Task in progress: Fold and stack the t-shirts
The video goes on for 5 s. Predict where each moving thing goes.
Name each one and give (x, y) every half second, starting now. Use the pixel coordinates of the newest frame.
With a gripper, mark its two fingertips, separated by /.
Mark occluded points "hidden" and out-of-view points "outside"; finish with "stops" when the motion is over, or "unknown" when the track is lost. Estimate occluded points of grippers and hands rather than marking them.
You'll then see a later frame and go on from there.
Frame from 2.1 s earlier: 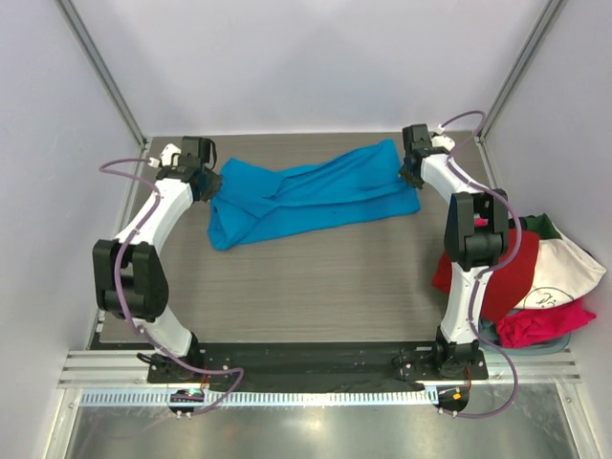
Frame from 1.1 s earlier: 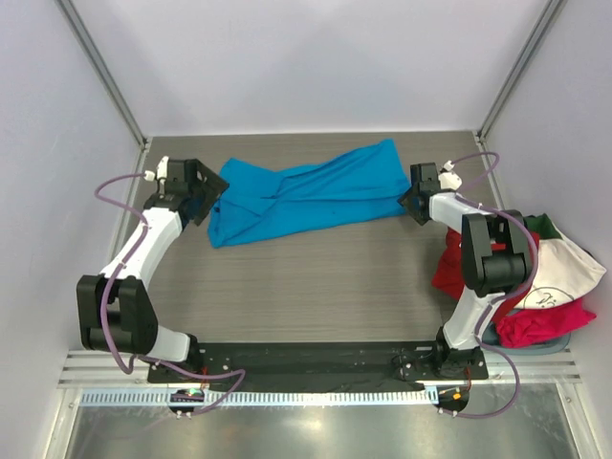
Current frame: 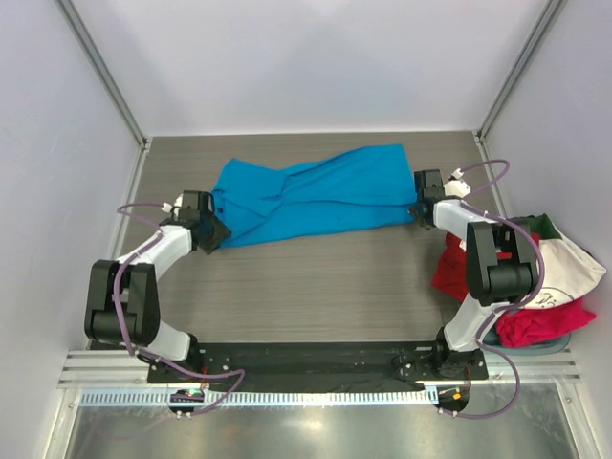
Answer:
blue t-shirt: (316, 196) (317, 199) (316, 206) (315, 205) (316, 226) stops
robot's left gripper: (220, 244)/(229, 235) (215, 243)/(215, 243) (212, 249)/(212, 249) (212, 250)/(212, 250) (214, 282)/(214, 282) (202, 282)/(216, 268) (225, 266)/(236, 255) (223, 283)/(233, 272) (221, 280)/(231, 270) (220, 279)/(230, 269) (215, 281)/(225, 271)
robot's right gripper: (420, 217)/(420, 217) (421, 223)/(421, 223) (427, 223)/(427, 223) (429, 221)/(429, 221) (431, 243)/(433, 245) (414, 219)/(426, 230) (305, 238)/(320, 242) (263, 253)/(277, 257) (258, 255)/(271, 261) (256, 237)/(270, 244) (270, 225)/(283, 230)

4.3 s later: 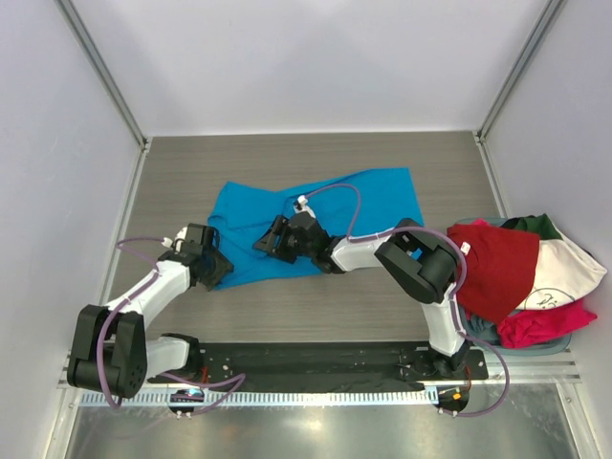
robot's left gripper: (221, 280)/(230, 270) (218, 279)/(228, 269) (212, 283)/(223, 273) (213, 283)/(223, 273) (213, 283)/(223, 273) (213, 283)/(224, 273) (213, 283)/(224, 273) (213, 283)/(224, 273) (211, 284)/(222, 273) (196, 266)/(208, 252) (208, 222)/(217, 213)
robot's right gripper: (254, 246)/(268, 252) (267, 223)/(280, 230) (259, 232)/(271, 229) (259, 256)/(275, 237) (247, 248)/(255, 232) (252, 256)/(256, 248) (254, 244)/(254, 244) (266, 234)/(269, 231) (268, 238)/(282, 228) (293, 206)/(320, 198) (355, 178)/(375, 184)

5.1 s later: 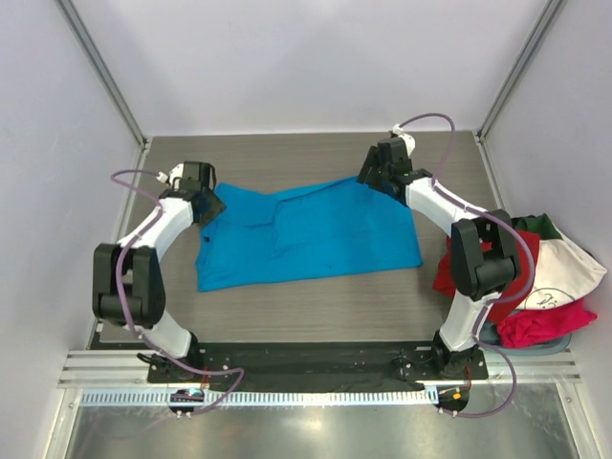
robot's left gripper: (210, 219)/(219, 211) (216, 212)/(223, 207) (220, 213)/(222, 213) (221, 206)/(221, 206) (226, 198)/(226, 198) (231, 187)/(231, 187) (233, 185)/(233, 185) (230, 177)/(230, 177) (224, 181)/(224, 181) (217, 177)/(217, 177) (219, 208)/(226, 200)
robot's right gripper: (361, 176)/(379, 184) (366, 188)/(384, 196) (366, 188)/(384, 195) (369, 187)/(387, 195) (379, 179)/(396, 189) (390, 158)/(406, 166) (394, 171)/(402, 175) (400, 174)/(400, 174) (407, 171)/(407, 171) (400, 175)/(400, 175) (390, 173)/(404, 178)

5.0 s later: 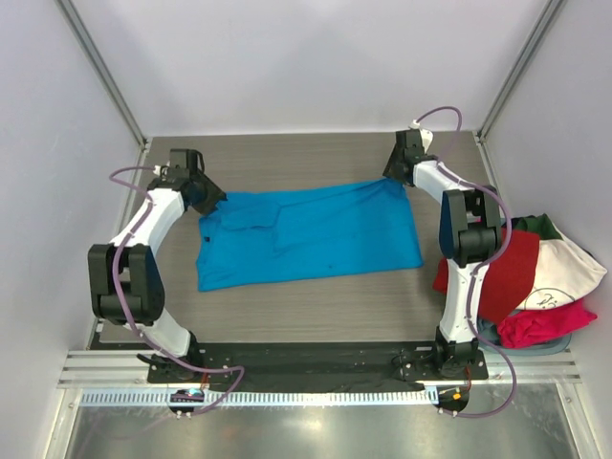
robot's left gripper: (219, 206)/(225, 198) (217, 213)/(224, 205) (223, 223)/(230, 216) (225, 216)/(225, 216) (224, 202)/(224, 202) (220, 185)/(220, 185) (218, 188)/(218, 188) (213, 196)/(213, 196) (213, 212)/(213, 212) (213, 221)/(213, 221) (214, 238)/(214, 238)
robot's right gripper: (390, 173)/(404, 178) (397, 168)/(411, 177) (399, 172)/(412, 180) (399, 170)/(411, 177) (396, 169)/(404, 173) (400, 173)/(400, 173) (403, 174)/(403, 174) (405, 182)/(405, 182) (411, 186)/(411, 186) (416, 196)/(416, 196) (417, 209)/(417, 209)

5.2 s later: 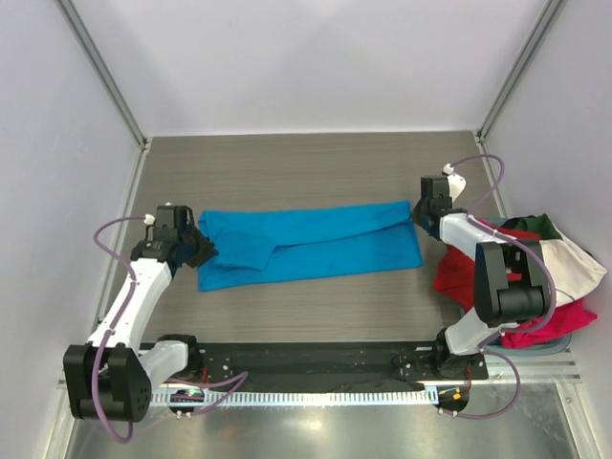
robot's left gripper: (216, 251)/(216, 251) (217, 262)/(217, 262) (217, 262)/(217, 262) (218, 255)/(218, 255) (219, 254)/(219, 254) (218, 254)/(218, 254) (218, 254)/(218, 254) (218, 256)/(218, 256) (221, 274)/(221, 274) (213, 283)/(224, 271) (210, 279)/(223, 264)
robot's right gripper: (418, 215)/(421, 217) (385, 209)/(399, 214) (296, 246)/(304, 247) (264, 264)/(272, 266) (258, 264)/(266, 266) (258, 264)/(262, 265) (260, 266)/(260, 266) (264, 262)/(264, 262) (271, 270)/(272, 270) (272, 269)/(280, 271) (314, 246)/(318, 247)

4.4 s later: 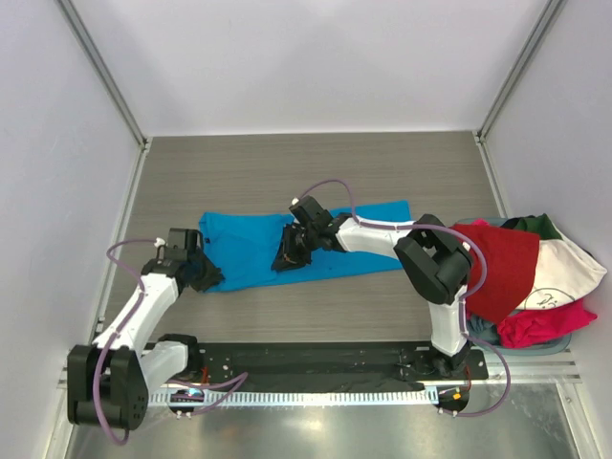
blue t-shirt: (308, 246) (308, 246) (308, 247) (308, 247) (309, 244) (308, 240) (307, 235) stops
robot's left gripper: (220, 279)/(223, 277) (206, 278)/(221, 261) (220, 282)/(232, 265) (224, 285)/(235, 268) (227, 273)/(236, 256) (243, 213)/(250, 201) (279, 158)/(288, 147) (261, 159)/(279, 143) (243, 200)/(265, 184) (252, 272)/(274, 262) (260, 308)/(277, 300)
robot's right gripper: (272, 269)/(276, 270) (298, 253)/(306, 253) (387, 253)/(387, 253) (403, 253)/(403, 253) (402, 256)/(402, 256) (351, 291)/(351, 291) (286, 284)/(286, 284) (343, 214)/(343, 214) (354, 242)/(356, 242) (351, 277)/(360, 278) (351, 310)/(358, 312)

